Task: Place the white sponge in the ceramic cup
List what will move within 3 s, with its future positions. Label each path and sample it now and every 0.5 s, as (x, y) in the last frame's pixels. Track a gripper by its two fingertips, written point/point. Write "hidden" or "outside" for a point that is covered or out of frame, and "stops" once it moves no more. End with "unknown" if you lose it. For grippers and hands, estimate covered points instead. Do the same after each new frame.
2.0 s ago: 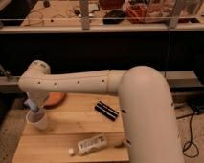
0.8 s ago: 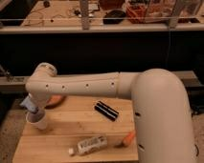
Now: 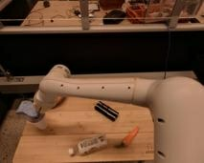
pale blue-white sponge: (28, 110) (33, 113) (35, 114) (37, 114) (38, 114) stops
robot's right gripper: (42, 110)/(40, 110) (47, 113)/(45, 112) (49, 114)/(48, 113) (51, 113)/(49, 112) (52, 113)/(49, 112) (58, 116)/(42, 109) (60, 116)/(36, 108)

